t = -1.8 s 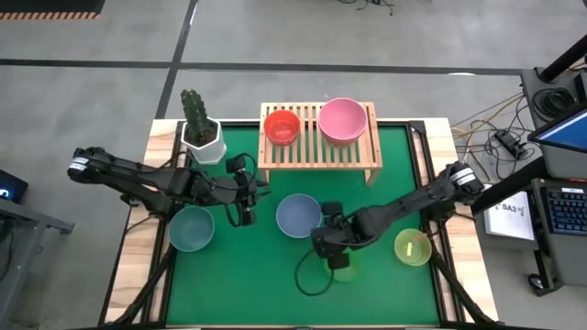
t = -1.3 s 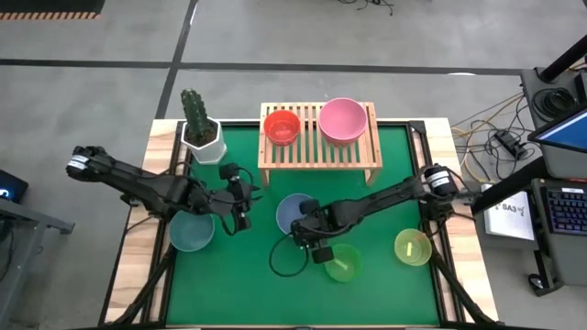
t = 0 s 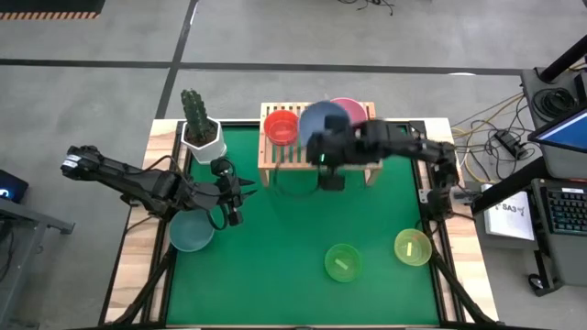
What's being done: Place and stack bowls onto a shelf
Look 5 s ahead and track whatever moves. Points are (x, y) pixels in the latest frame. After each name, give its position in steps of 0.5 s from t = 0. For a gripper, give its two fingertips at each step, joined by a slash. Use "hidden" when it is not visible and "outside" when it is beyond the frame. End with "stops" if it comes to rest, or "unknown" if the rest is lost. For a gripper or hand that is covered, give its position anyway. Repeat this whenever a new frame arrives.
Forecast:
blue bowl: (324, 125) (334, 120) (343, 116) stops
robot's left gripper: (255, 184)/(257, 189) (255, 184)/(257, 189) (255, 184)/(257, 190) (255, 184)/(257, 190) (255, 184)/(257, 190) (255, 184)/(257, 190) (256, 184)/(257, 190) (257, 186)/(259, 191) (247, 224)/(250, 228) (209, 230)/(214, 235) (214, 234)/(221, 240)
robot's right gripper: (320, 152)/(320, 152) (332, 126)/(332, 126) (332, 128)/(333, 124) (324, 121)/(325, 119) (324, 127)/(324, 127) (338, 124)/(338, 124) (352, 128)/(352, 128) (351, 178)/(351, 178) (341, 223)/(341, 223) (337, 229)/(337, 229) (337, 228)/(337, 228)

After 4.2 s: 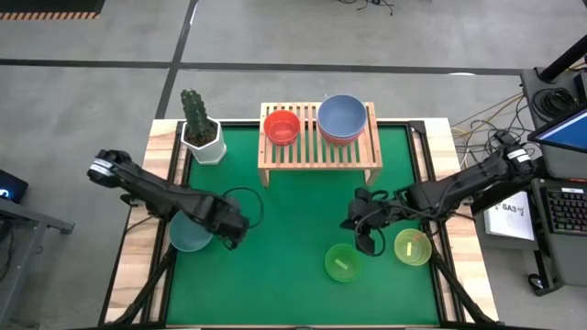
teal bowl: (192, 228) (193, 228) (194, 228) (218, 219) (291, 169) (328, 109) (333, 105) (339, 108) (343, 113) stops
robot's left gripper: (221, 226)/(224, 230) (209, 230)/(216, 237) (216, 233)/(220, 237) (235, 240)/(235, 240) (287, 196)/(287, 196) (323, 139)/(323, 139) (331, 126)/(331, 126) (339, 128)/(339, 129) (340, 121)/(341, 129) (329, 122)/(331, 129) (332, 120)/(334, 126)
robot's right gripper: (339, 227)/(339, 227) (337, 228)/(337, 228) (338, 230)/(338, 230) (345, 248)/(345, 248) (352, 250)/(352, 250) stops

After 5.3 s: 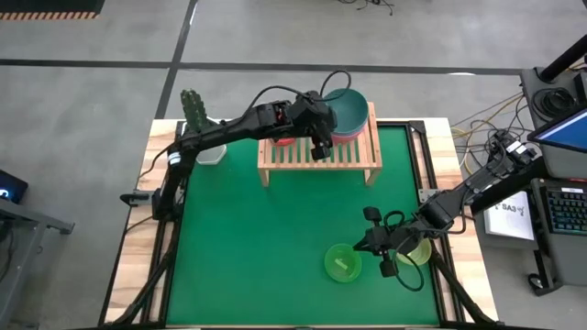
small green bowl: (343, 263) (343, 263) (343, 263) (343, 263) (342, 263) (336, 247) (328, 231) (321, 221) (315, 212) (305, 187) (293, 151)
robot's left gripper: (331, 123)/(332, 129) (318, 173)/(318, 179) (301, 208)/(301, 214) (288, 208)/(289, 214) (292, 211)/(293, 217) (306, 219)/(307, 226) (317, 209)/(321, 221) (321, 212)/(322, 213) (313, 205)/(313, 205) (289, 159)/(289, 159) (271, 100)/(271, 100)
robot's right gripper: (353, 251)/(353, 251) (350, 244)/(350, 244) (345, 244)/(345, 244) (341, 248)/(341, 240) (340, 252)/(341, 246) (334, 232)/(334, 232) (330, 212)/(330, 212) (328, 213)/(328, 212) (327, 213)/(331, 204) (343, 208)/(345, 199) (346, 212)/(348, 203)

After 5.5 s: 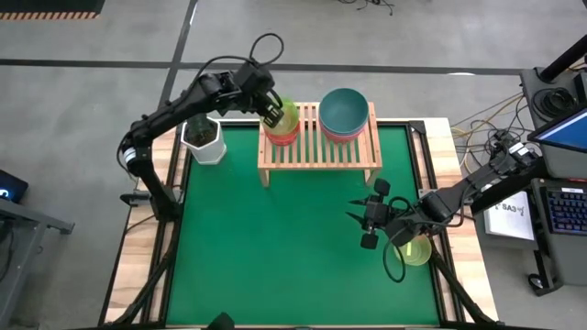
small yellow bowl: (413, 247) (413, 247) (413, 247) (413, 247) (413, 247) (413, 247) (413, 247) (390, 246) (368, 244) (317, 215) (285, 154)
robot's left gripper: (269, 101)/(269, 101) (269, 103)/(272, 105) (268, 110)/(269, 113) (267, 114)/(267, 114) (284, 152)/(284, 152) (280, 187)/(280, 187) (270, 184)/(270, 184) (271, 185)/(271, 185) (270, 183)/(270, 183) (265, 176)/(265, 176) (244, 173)/(244, 173)
robot's right gripper: (346, 212)/(348, 203) (346, 212)/(348, 203) (346, 211)/(348, 203) (346, 211)/(348, 202) (346, 214)/(348, 206) (342, 248)/(343, 241) (380, 253)/(385, 248) (392, 255)/(398, 251) (385, 259)/(385, 259) (317, 238)/(317, 238) (281, 163)/(281, 163)

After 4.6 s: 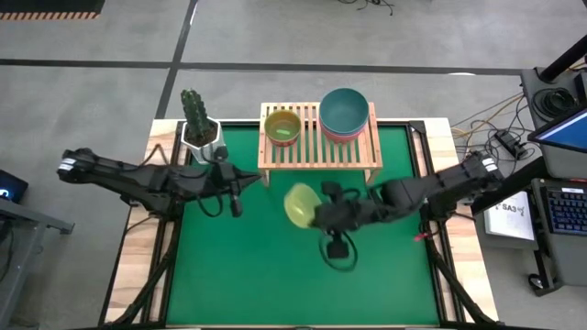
small yellow bowl: (304, 205) (280, 141) (281, 120) stops
robot's left gripper: (261, 175)/(261, 175) (241, 172)/(241, 172) (238, 171)/(238, 171) (239, 172)/(239, 172) (238, 172)/(238, 172) (234, 176)/(234, 176) (233, 190)/(233, 190) (233, 197)/(233, 197) (228, 186)/(228, 186) stops
robot's right gripper: (309, 225)/(309, 225) (279, 152)/(279, 152) (288, 134)/(288, 134) (288, 135)/(288, 131) (294, 149)/(295, 141) (304, 179)/(303, 174) (337, 188)/(336, 184) (362, 193)/(361, 188) (375, 194)/(374, 191) (372, 197)/(372, 194) (372, 200)/(372, 197)

